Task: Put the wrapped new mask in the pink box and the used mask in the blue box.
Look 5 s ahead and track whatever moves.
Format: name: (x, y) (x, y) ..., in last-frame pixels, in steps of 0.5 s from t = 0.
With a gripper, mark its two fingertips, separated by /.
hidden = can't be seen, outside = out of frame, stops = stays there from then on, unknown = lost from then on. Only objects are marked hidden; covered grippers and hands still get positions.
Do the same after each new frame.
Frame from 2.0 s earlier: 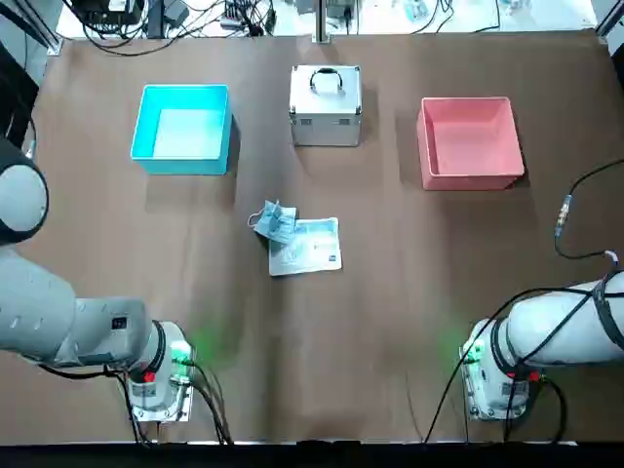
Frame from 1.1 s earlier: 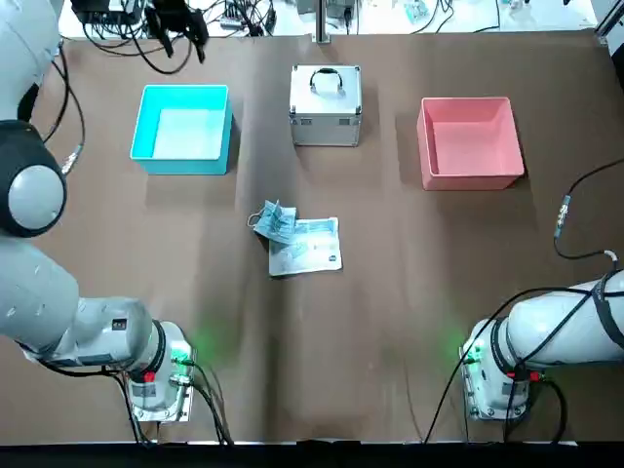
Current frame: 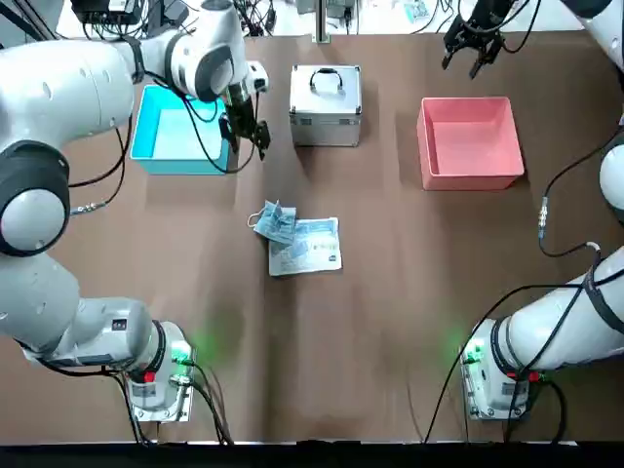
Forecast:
crumpled blue used mask: (275, 221) (275, 221) (275, 221) (275, 222) (276, 223) (270, 203) (262, 175) (230, 104) (181, 73) (179, 84) (184, 105)
left gripper: (235, 153)/(262, 159) (253, 181)/(278, 186) (265, 201)/(288, 206) (270, 211)/(284, 213) (274, 212)/(280, 213) (269, 190)/(273, 190) (261, 160)/(265, 160) (226, 91)/(230, 91) (176, 59)/(180, 59) (175, 73)/(179, 73) (182, 95)/(186, 95)
right gripper: (445, 68)/(472, 78) (411, 105)/(436, 119) (380, 142)/(402, 160) (347, 190)/(370, 205) (339, 232)/(361, 244) (332, 248)/(354, 260) (326, 255)/(347, 267) (322, 254)/(344, 265) (319, 254)/(340, 264) (321, 257)/(334, 263) (322, 256)/(328, 260)

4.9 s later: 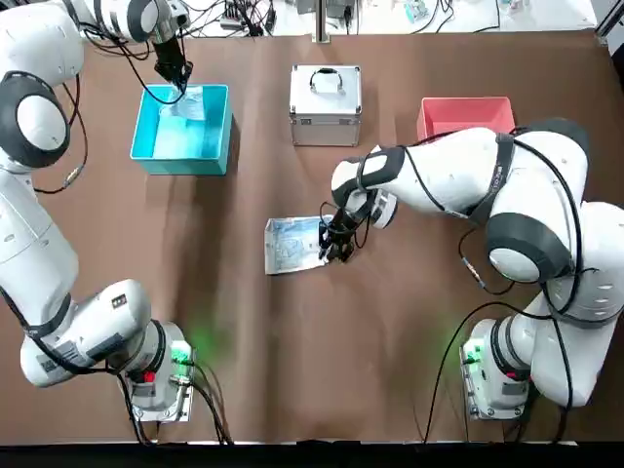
crumpled blue used mask: (183, 103) (188, 118) (198, 136) stops
new mask in plastic wrapper: (299, 244) (303, 238) (319, 218) (360, 190) (424, 126) (470, 113) (473, 132) (461, 154) stops
left gripper: (181, 93)/(185, 93) (184, 107)/(188, 107) (173, 104)/(187, 104) (145, 65)/(174, 68) outside outside outside outside outside outside outside
right gripper: (321, 257)/(328, 261) (326, 246)/(332, 249) (341, 222)/(346, 227) (381, 181)/(386, 183) (449, 114)/(454, 116) (495, 102)/(499, 105) (497, 123)/(502, 126) (494, 119)/(503, 133) (511, 74)/(531, 93) (529, 26)/(557, 37) (539, 6)/(570, 11)

